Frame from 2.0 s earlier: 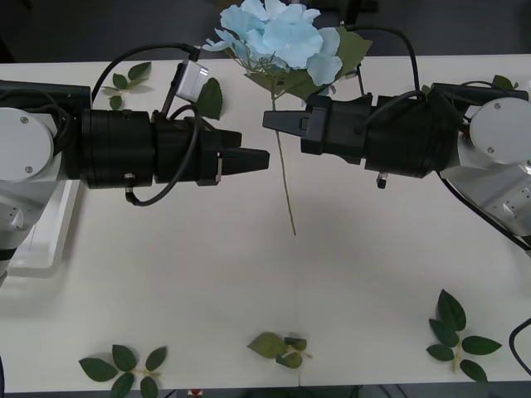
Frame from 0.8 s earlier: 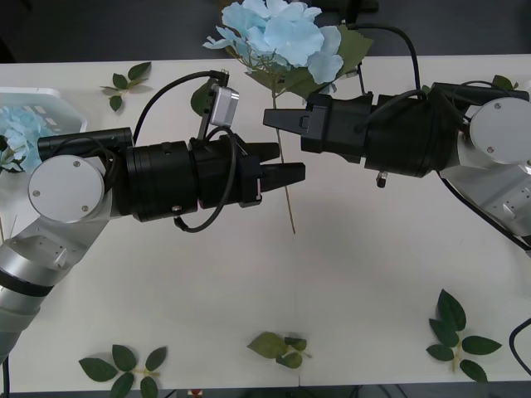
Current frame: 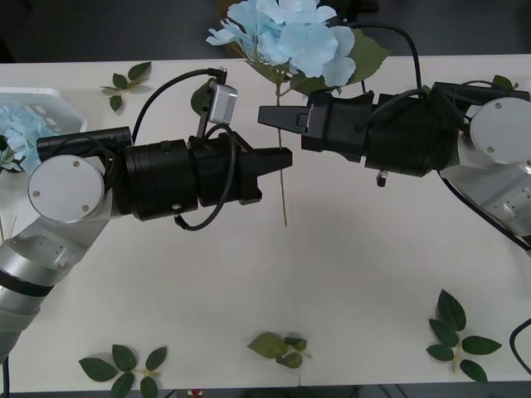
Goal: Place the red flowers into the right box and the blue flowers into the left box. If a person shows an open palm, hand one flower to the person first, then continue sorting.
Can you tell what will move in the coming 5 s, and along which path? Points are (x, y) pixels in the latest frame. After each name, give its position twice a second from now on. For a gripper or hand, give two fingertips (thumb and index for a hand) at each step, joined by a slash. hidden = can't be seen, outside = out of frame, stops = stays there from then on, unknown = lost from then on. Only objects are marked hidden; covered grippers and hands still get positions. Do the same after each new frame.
blue flower with stem: (290, 78) (281, 83) (202, 98) (35, 109) hidden hidden hidden hidden (117, 32) (236, 16) (276, 8)
human hand: outside outside outside outside (347, 115)/(322, 148) (333, 141)/(305, 171) (336, 141)/(308, 170) (339, 140)/(311, 169) (343, 139)/(314, 168) (347, 139)/(318, 167) (353, 134)/(324, 163)
robot's left gripper: (290, 156)/(290, 155) (290, 155)/(290, 155) (187, 162)/(187, 162) outside outside outside outside outside (139, 98)/(139, 98) (257, 67)/(257, 67) (299, 52)/(299, 52)
robot's right gripper: (259, 111)/(270, 114) (313, 133)/(325, 138) (405, 143)/(419, 137) (383, 166)/(385, 150) (371, 166)/(371, 150) (370, 163)/(371, 148) stops

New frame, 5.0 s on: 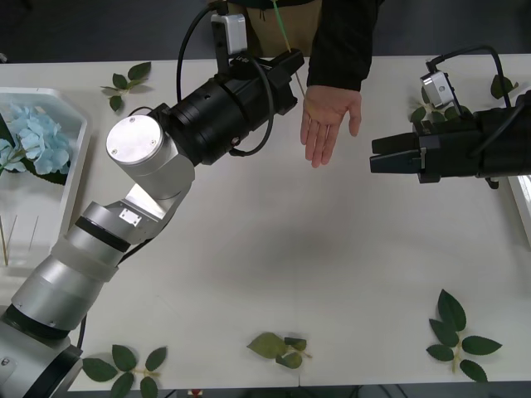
blue flower with stem: (276, 8) (274, 7) (272, 7) (270, 7) (272, 7) (279, 6) (286, 4) hidden hidden hidden hidden
human hand: (353, 134)/(324, 163) (348, 115)/(328, 141) (314, 43)/(319, 57) (268, 3)/(258, 5) (270, 3)/(260, 4) (274, 2)/(265, 3) (279, 0)/(270, 2) outside outside outside outside
robot's left gripper: (299, 52)/(299, 52) (297, 49)/(297, 49) (296, 47)/(296, 47) (296, 47)/(296, 47) (296, 47)/(296, 47) (309, 47)/(284, 44) (317, 48)/(277, 43) (317, 48)/(277, 43) (313, 69)/(274, 53) (177, 173)/(172, 130) (162, 202)/(156, 160)

